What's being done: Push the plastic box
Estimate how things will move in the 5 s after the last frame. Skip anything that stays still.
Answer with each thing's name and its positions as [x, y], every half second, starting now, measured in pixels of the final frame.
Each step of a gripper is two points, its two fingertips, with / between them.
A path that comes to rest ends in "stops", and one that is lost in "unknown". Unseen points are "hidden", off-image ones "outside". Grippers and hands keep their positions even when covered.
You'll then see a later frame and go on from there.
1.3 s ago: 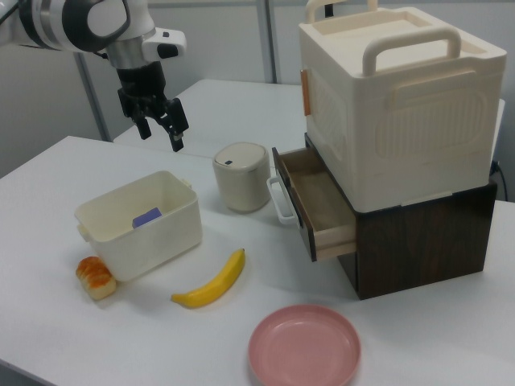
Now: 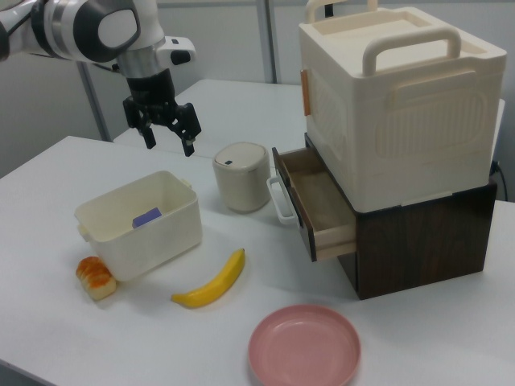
cream plastic box: [139, 224] [139, 224] [139, 224] [139, 224] [139, 224] [139, 224] [139, 224] [137, 221] [132, 211] [126, 202] [122, 195]
gripper: [191, 155]/[156, 149] [193, 171]/[150, 178] [197, 197]/[158, 213] [187, 211]/[149, 227] [186, 220]/[149, 235] [189, 217]/[154, 234] [190, 220]/[154, 236] [183, 222]/[147, 238] [171, 214]/[136, 230] [162, 202]/[130, 219] [155, 194]/[123, 211]

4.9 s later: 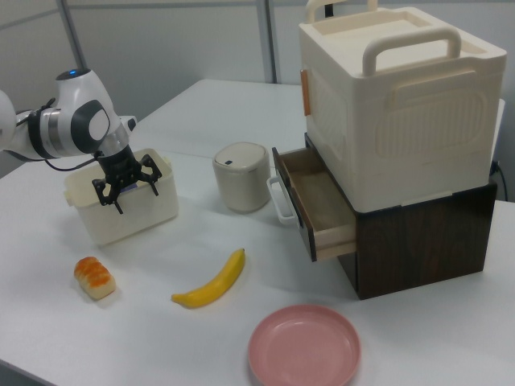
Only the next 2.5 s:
gripper: [157, 196]/[125, 213] [154, 189]/[122, 206] [156, 167]/[119, 183] [153, 168]/[115, 169] [168, 167]/[140, 158] [176, 175]/[149, 165]

